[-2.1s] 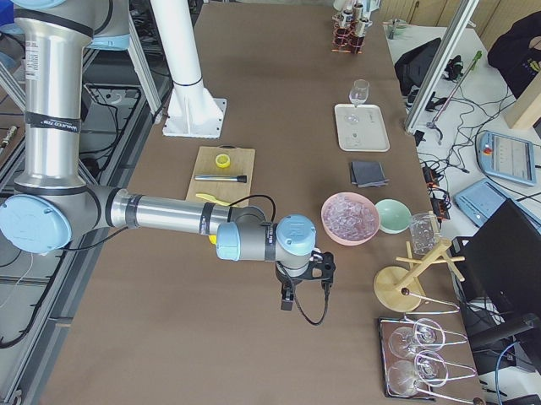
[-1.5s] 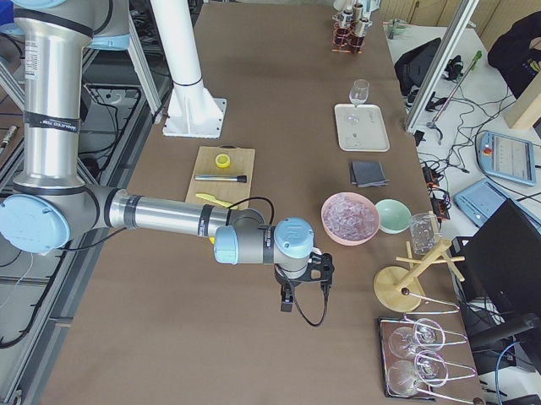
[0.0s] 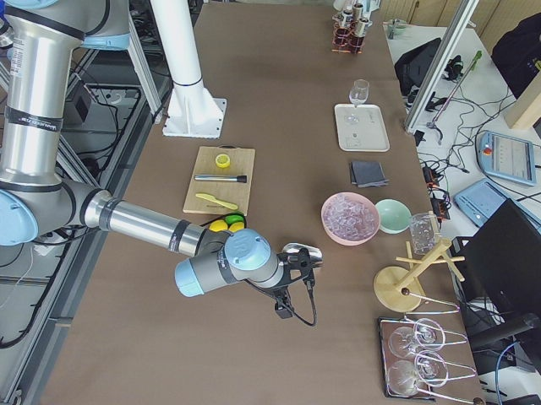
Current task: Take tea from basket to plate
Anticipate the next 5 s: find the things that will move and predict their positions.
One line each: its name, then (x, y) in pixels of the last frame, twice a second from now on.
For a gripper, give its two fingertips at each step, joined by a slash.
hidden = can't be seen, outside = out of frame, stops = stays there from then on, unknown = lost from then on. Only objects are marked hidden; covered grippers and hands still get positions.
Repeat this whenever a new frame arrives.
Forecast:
robot's right gripper: (287, 278)/(291, 309) (288, 266)/(294, 296) (299, 249)/(302, 278) (322, 214)/(325, 241) (327, 199)/(331, 225) (327, 193)/(332, 219) stops

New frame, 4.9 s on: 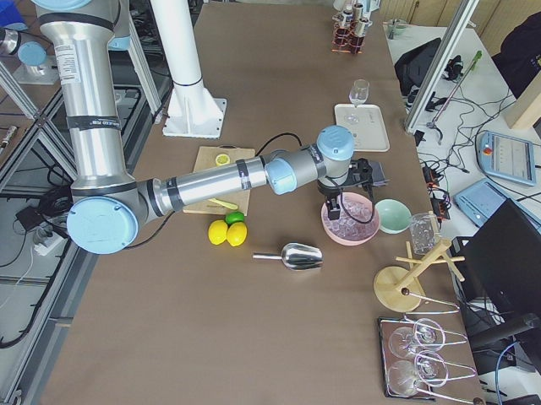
copper wire basket: (348, 33) (335, 31) (322, 29) (305, 39) (287, 56) (276, 70) (275, 82) (273, 93) (277, 97) (281, 101) (285, 103)
tea bottle with white cap: (358, 35) (346, 33) (333, 32) (317, 42) (299, 60) (289, 75) (288, 87) (287, 98) (291, 103) (295, 107) (297, 109)
tea bottle with white cap: (342, 29) (329, 26) (315, 23) (298, 32) (279, 48) (269, 63) (267, 75) (266, 86) (270, 90) (274, 95) (277, 97)
tea bottle with white cap: (355, 24) (343, 21) (331, 19) (315, 27) (297, 42) (288, 56) (286, 69) (285, 81) (290, 84) (294, 88) (297, 88)
robot's left gripper: outside outside outside (312, 1)/(317, 1) (294, 15)/(299, 15) (281, 17)/(286, 18) (276, 33)/(281, 33) (281, 47)/(286, 47) (288, 57)/(293, 57) stops
robot's right gripper: (326, 191)/(331, 216) (326, 191)/(331, 216) (326, 190)/(331, 216) (326, 188)/(332, 213) (325, 177)/(335, 201) (321, 157)/(336, 176) (317, 145)/(337, 160) (318, 127)/(340, 133) (322, 120)/(345, 122) (315, 121)/(338, 122) (312, 114)/(334, 115)

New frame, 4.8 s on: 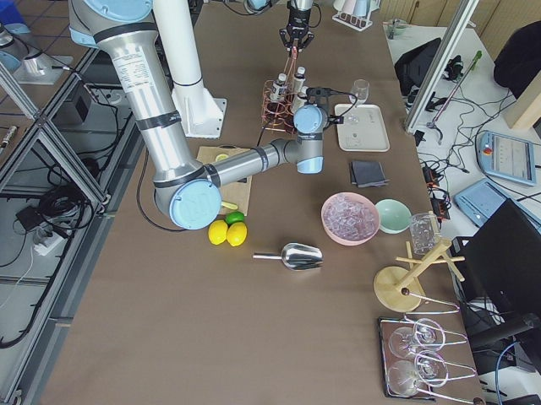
robot's left gripper: (289, 59)/(295, 59) (287, 60)/(292, 61) (285, 62)/(291, 63) (282, 63)/(287, 64) (280, 65)/(285, 66) stops
robot's right gripper: (313, 119)/(336, 120) (307, 107)/(329, 109) (302, 101)/(324, 103) (297, 96)/(317, 100) (290, 91)/(310, 96) (286, 91)/(305, 96) (287, 93)/(304, 98) (290, 93)/(301, 96) (291, 92)/(298, 95) (295, 85)/(302, 87) (303, 69)/(311, 71)

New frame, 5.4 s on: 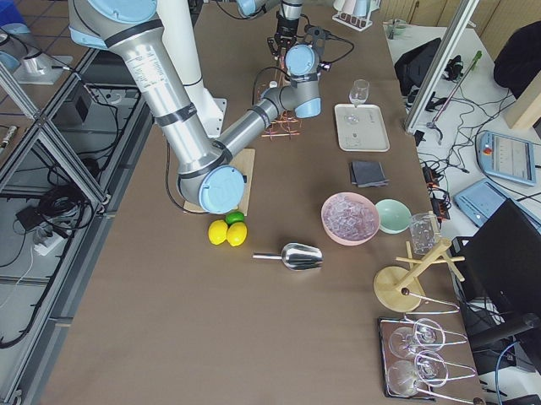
copper wire basket: (280, 108) (286, 103) (292, 97) (298, 90) (306, 71) (313, 52) (321, 36) (328, 35) (336, 33) (344, 33) (347, 33)
tea bottle with white cap: (270, 104) (277, 98) (283, 92) (290, 84) (298, 65) (307, 45) (315, 28) (323, 27) (331, 26) (339, 27) (341, 28)
tea bottle with white cap: hidden hidden hidden (308, 76) (316, 58) (324, 40) (332, 25) (338, 25) (345, 25) (351, 26) (353, 26)
robot's left gripper: (277, 68)/(282, 69) (277, 67)/(282, 68) (287, 60)/(292, 60) (298, 44)/(303, 44) (311, 18)/(316, 18) outside outside outside outside outside outside
robot's right gripper: (311, 61)/(319, 64) (335, 79)/(343, 81) (366, 95)/(373, 98) (374, 98)/(380, 101) (368, 100)/(374, 103) (364, 101)/(370, 104) (363, 100)/(372, 104) (361, 96)/(380, 104) (370, 98)/(390, 105) (366, 121)/(385, 134) (354, 153)/(364, 177)

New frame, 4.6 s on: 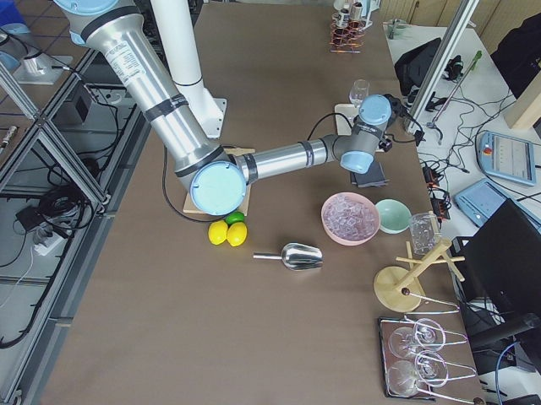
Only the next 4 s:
robot's right gripper: (363, 129)/(381, 145) (352, 163)/(359, 188) (330, 206)/(332, 234) (316, 237)/(311, 265) (293, 264)/(290, 292) (279, 280)/(277, 310) stops

